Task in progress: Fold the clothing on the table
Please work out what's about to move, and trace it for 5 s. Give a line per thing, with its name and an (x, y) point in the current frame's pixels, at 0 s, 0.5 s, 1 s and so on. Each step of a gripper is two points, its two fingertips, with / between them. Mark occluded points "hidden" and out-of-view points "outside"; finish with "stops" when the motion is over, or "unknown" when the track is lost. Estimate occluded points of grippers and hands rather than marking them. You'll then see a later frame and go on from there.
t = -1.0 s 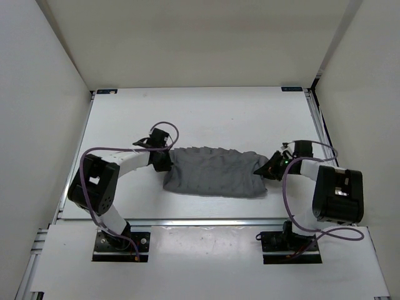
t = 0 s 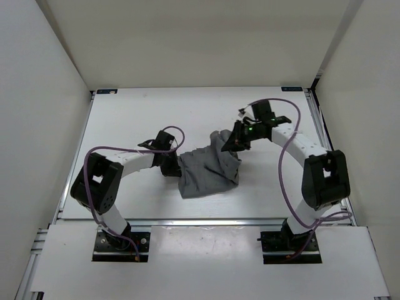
gray pleated skirt: (210, 167) (212, 171) (212, 172) (211, 169) (209, 166) (208, 163) (209, 162) (210, 163) (207, 165) (201, 166) (200, 166)
robot's left gripper: (181, 175)/(181, 175) (200, 152)/(200, 152) (218, 160)/(218, 160) (218, 163)/(218, 163) (218, 161)/(218, 161) (205, 153)/(207, 153) (161, 167)/(162, 167) (180, 170)/(181, 170) (184, 175)/(185, 175) (170, 167)/(171, 167) (180, 152)/(180, 152)
robot's right gripper: (223, 150)/(223, 150) (250, 164)/(251, 164) (252, 162)/(252, 163) (248, 161)/(248, 162) (233, 146)/(233, 146) (234, 143)/(234, 143) (240, 145)/(240, 146) (227, 147)/(227, 147) (202, 148)/(202, 148) (185, 143)/(188, 147) (211, 143)/(211, 143)

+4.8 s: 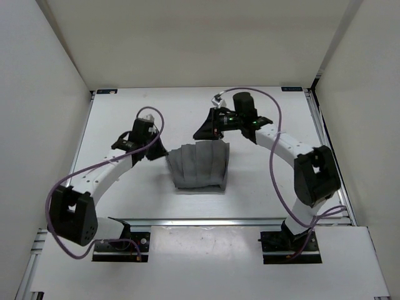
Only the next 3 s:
robot's left gripper: (167, 154)/(167, 154) (175, 190)/(175, 190) (178, 191)/(178, 191) (179, 172)/(179, 172) (179, 192)/(179, 192) (166, 190)/(175, 187) (154, 189)/(162, 186)
robot's right gripper: (193, 136)/(194, 137) (213, 158)/(214, 158) (220, 178)/(220, 178) (228, 168)/(228, 168) (241, 161)/(241, 161) (251, 164)/(253, 167) (259, 163)/(262, 167)

